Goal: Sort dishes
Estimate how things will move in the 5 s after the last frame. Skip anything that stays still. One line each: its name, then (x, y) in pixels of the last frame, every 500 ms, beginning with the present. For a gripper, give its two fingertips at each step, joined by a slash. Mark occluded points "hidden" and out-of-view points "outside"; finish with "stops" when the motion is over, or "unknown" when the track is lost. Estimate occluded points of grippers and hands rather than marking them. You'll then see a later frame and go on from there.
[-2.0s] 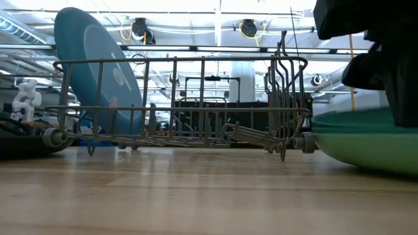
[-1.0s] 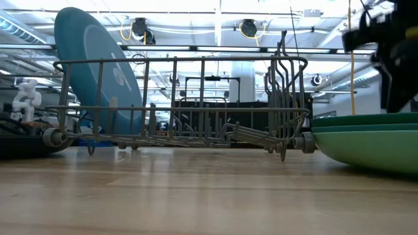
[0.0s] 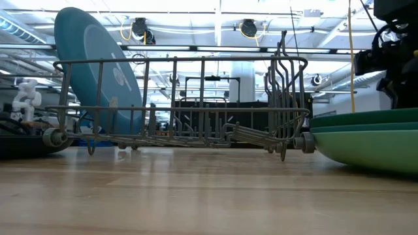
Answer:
dark green plate: (398, 129) (396, 127) (382, 106) (369, 61) (336, 10) (268, 0) (232, 1) (217, 8) (203, 16) (188, 24) (175, 33)
robot's right gripper: (396, 133)/(395, 133) (384, 122)/(384, 122) (362, 84)/(362, 84) (343, 32)/(343, 32) outside outside outside outside outside outside outside

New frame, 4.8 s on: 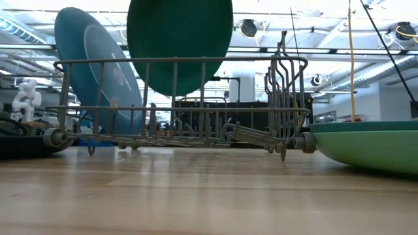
dark green plate: (180, 29) (168, 37) (161, 38) (158, 35) (155, 34) (149, 32) (135, 31) (121, 29) (123, 29) (139, 17) (158, 3)
blue plate: (99, 74) (99, 74) (96, 73) (93, 71) (90, 70) stops
robot's right gripper: outside (202, 11)/(209, 16) (168, 19)/(174, 22) (165, 14)/(169, 17) (164, 13)/(169, 16) (165, 14)/(170, 17) (167, 19)/(172, 22) (167, 20)/(172, 23) (166, 19)/(171, 22) (163, 3)/(168, 6) (162, 1)/(167, 4)

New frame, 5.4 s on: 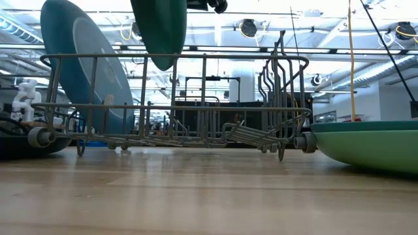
dark green plate: (159, 2) (137, 19) (115, 36) (114, 44) (121, 57) (117, 67) (111, 76) stops
blue plate: (88, 69) (88, 69) (88, 69) (94, 67) (100, 67) (98, 69) (95, 72) stops
robot's left gripper: outside outside (134, 2)/(134, 2) (137, 13)/(137, 14) (142, 19)/(137, 24) (139, 16)/(135, 21) outside outside outside outside outside
robot's right gripper: outside/(167, 2) outside/(160, 1) (137, 22)/(144, 26) (135, 32)/(142, 35) (136, 36)/(143, 39) (140, 44)/(147, 47) (145, 54)/(151, 55) (170, 22)/(175, 24) (312, 41)/(307, 45) (366, 121)/(356, 120) (349, 127)/(340, 126)

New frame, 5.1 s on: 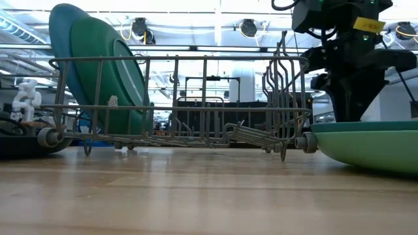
dark green plate: (110, 78) (110, 78) (110, 78) (110, 78) (109, 78) (108, 78) (97, 75) (86, 72) (75, 69) stops
teal plate: (401, 138) (401, 138) (391, 125) (377, 108) (368, 69) (358, 30) (309, 23) (259, 17) (210, 10) (194, 28) (177, 46)
blue plate: (95, 72) (95, 72) (95, 72) (95, 72) (94, 72) (93, 72) (79, 69) (66, 65) (52, 62) stops
grey wire dish rack: (178, 102) (178, 102) (178, 102) (178, 102) (177, 102) (176, 102) (166, 102) (156, 101) (146, 100) stops
robot's left gripper: outside outside outside outside outside outside outside outside outside (175, 1)/(175, 1) (169, 6)/(168, 6)
robot's right gripper: (348, 127)/(338, 127) (352, 139)/(344, 138) (351, 133)/(351, 133) (330, 85)/(330, 85) (317, 38)/(317, 38) outside outside outside outside outside outside

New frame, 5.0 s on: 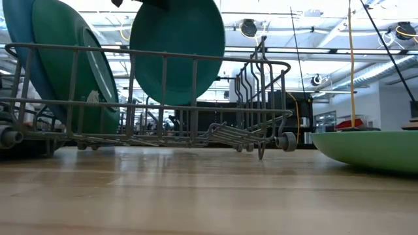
dark green plate: (75, 69) (75, 69) (75, 69) (75, 69) (75, 69) (75, 69) (72, 69) (68, 68) (66, 68) (63, 68) (61, 68)
teal plate: (177, 46) (156, 40) (144, 31) (137, 27) (130, 25) (130, 21) (115, 25) (113, 36) (110, 42) (108, 47) (105, 52)
blue plate: (52, 62) (52, 62) (52, 62) (52, 62) (52, 62) (52, 62) (50, 62) (45, 61) (43, 61) stops
robot's left gripper: (169, 6)/(168, 6) outside outside outside outside outside (161, 2)/(157, 7) (161, 4)/(158, 8) outside (137, 9)/(137, 9) (130, 16)/(130, 17)
robot's right gripper: outside outside (192, 4)/(197, 6) (154, 47)/(161, 50) (136, 47)/(146, 51) (134, 42)/(144, 45) (136, 43)/(146, 45) (137, 43)/(148, 44) (140, 44)/(151, 45) stops

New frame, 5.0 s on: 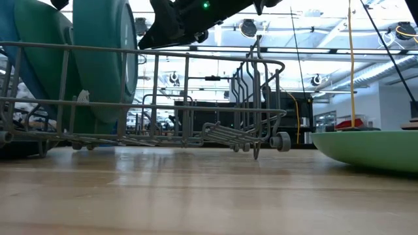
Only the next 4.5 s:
dark green plate: (61, 68) (62, 68) (61, 68) (56, 68) (48, 64) (40, 58) stops
teal plate: (105, 52) (103, 60) (113, 64) (110, 66) (104, 63) (97, 59) stops
blue plate: (40, 61) (40, 61) (39, 61) (35, 61) (24, 58) (12, 53) stops
grey wire dish rack: (139, 99) (139, 99) (137, 99) (135, 99) (130, 98) (125, 96) stops
robot's left gripper: (130, 16)/(130, 17) (132, 15)/(127, 20) (132, 10)/(126, 19) (131, 15)/(122, 23) (127, 23)/(118, 28) (121, 18)/(113, 20) (115, 21)/(106, 23) (115, 21)/(100, 23) (105, 9)/(85, 6) outside
robot's right gripper: (140, 44)/(151, 45) (138, 44)/(148, 44) (137, 43)/(146, 44) (137, 44)/(147, 44) (137, 43)/(147, 44) (137, 43)/(147, 44) (138, 46)/(147, 46) (139, 48)/(148, 48) (140, 49)/(149, 49) (127, 22)/(136, 24)

